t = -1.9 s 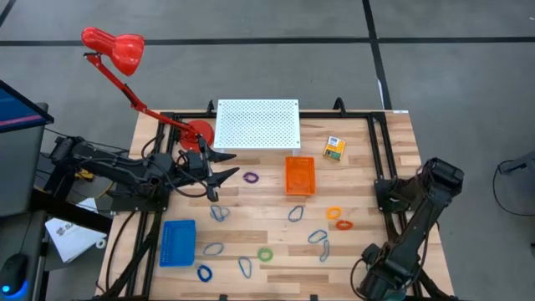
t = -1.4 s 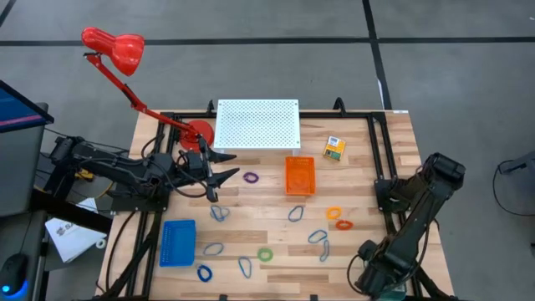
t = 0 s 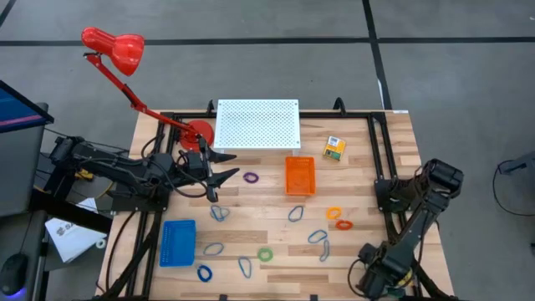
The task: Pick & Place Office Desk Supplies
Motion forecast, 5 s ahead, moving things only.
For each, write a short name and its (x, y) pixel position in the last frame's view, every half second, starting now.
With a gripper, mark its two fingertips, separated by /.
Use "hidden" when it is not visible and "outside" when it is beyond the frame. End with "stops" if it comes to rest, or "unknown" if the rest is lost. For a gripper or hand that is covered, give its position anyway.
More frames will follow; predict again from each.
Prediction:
yellow box with white barcode label: (334, 148) (334, 148) (334, 148) (334, 148) (334, 148) hidden hidden hidden hidden hidden (350, 230)
yellow crayon box: (399, 277) (385, 273) (385, 273) hidden (379, 271) stops
robot's right gripper: (390, 273)/(390, 273) (379, 275)/(379, 275) (381, 276)/(381, 276) (363, 241)/(363, 241) (324, 191)/(327, 183) (322, 160)/(326, 152) (333, 162)/(336, 155) (335, 158)/(335, 157) (338, 168)/(338, 168) (345, 200)/(345, 200) (361, 235)/(361, 235)

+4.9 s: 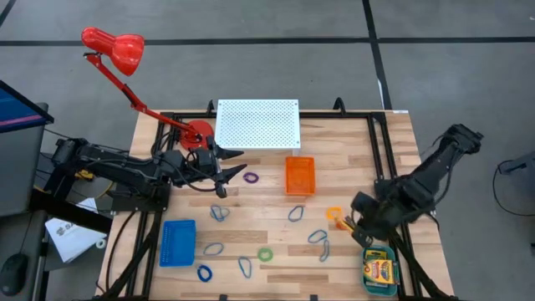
yellow box with white barcode label: (346, 225) (367, 249) (375, 261) (380, 266) (379, 268) (377, 269) (379, 262) (378, 255) (378, 253) stops
yellow crayon box: (379, 271) (379, 271) (379, 271) (382, 267) (382, 264) (381, 261) stops
teal plastic basket: (380, 270) (380, 270) (380, 270) (384, 268) (383, 265) (382, 261) stops
robot's right gripper: (356, 230)/(356, 230) (379, 252)/(379, 252) (389, 270)/(389, 270) (399, 271)/(399, 271) (392, 275)/(393, 273) (397, 272)/(398, 267) (378, 279)/(378, 279) (357, 291)/(357, 291) (365, 289)/(365, 289) (380, 269)/(380, 269) (390, 266)/(390, 266)

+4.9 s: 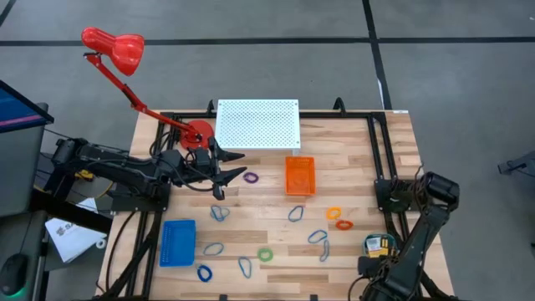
light orange hair tie: (334, 212) (334, 212) (334, 212) (334, 212) (334, 212) hidden hidden hidden (332, 212) (317, 203) (304, 189)
robot's right gripper: (390, 265)/(390, 265) (369, 254)/(369, 254) (340, 229)/(342, 225) (333, 213)/(337, 207) (334, 192)/(339, 187) (338, 195)/(345, 189) (336, 211)/(342, 204) (336, 209)/(342, 202) (336, 208)/(338, 206) (324, 208)/(324, 208) (309, 182)/(309, 182)

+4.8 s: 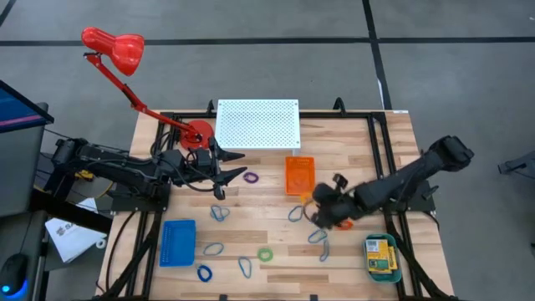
light orange hair tie: (307, 197) (301, 177) (299, 169) (300, 175) (300, 178) (300, 178) (300, 178) (300, 178) (300, 178) (300, 178) hidden
robot's right gripper: (314, 196)/(314, 196) (305, 169)/(305, 169) (304, 162)/(305, 161) (307, 171)/(310, 166) (326, 214)/(328, 208) (337, 219)/(340, 214) (337, 224)/(341, 219) (337, 227)/(340, 222) (336, 222)/(337, 221) (307, 206)/(307, 205) (297, 169)/(297, 169)

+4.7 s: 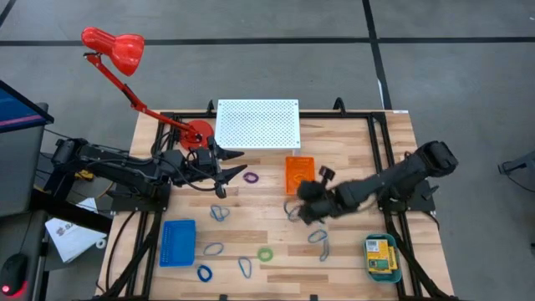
dark blue hair tie: (204, 273) (204, 273) (204, 273) (204, 273) (204, 273) hidden hidden hidden hidden hidden (265, 218)
robot's left gripper: (245, 153)/(247, 164) (246, 156)/(248, 167) (246, 157)/(248, 168) (240, 171)/(242, 181) (230, 218)/(232, 226) (226, 263)/(224, 275) (206, 268)/(206, 280) (206, 267)/(206, 276) (210, 267)/(210, 272) (228, 255)/(228, 256) (269, 210)/(269, 210)
robot's right gripper: (303, 187)/(303, 186) (299, 168)/(300, 166) (293, 173)/(298, 165) (289, 178)/(292, 170) (295, 192)/(298, 184) (296, 195)/(299, 186) (296, 198)/(299, 188) (297, 199)/(299, 189) (297, 200)/(299, 190) (299, 211)/(301, 201) (304, 225)/(306, 214)

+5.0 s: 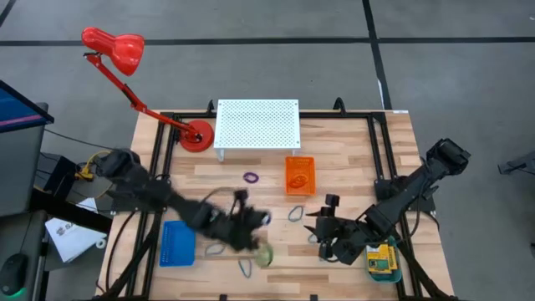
dark blue hair tie: (265, 218) (286, 186) (299, 168) (300, 170) stops
robot's left gripper: (269, 210)/(269, 210) (297, 165)/(297, 165) (302, 165)/(302, 165) (302, 161)/(304, 167) (287, 153)/(291, 163) (251, 167)/(254, 176) (252, 172)/(254, 180) (254, 180)/(255, 186) (255, 197)/(256, 203) (256, 197)/(257, 205) (255, 201)/(256, 207)
robot's right gripper: (304, 225)/(306, 214) (309, 234)/(310, 224) (312, 238)/(313, 228) (314, 235)/(315, 225) (315, 234)/(317, 224) stops

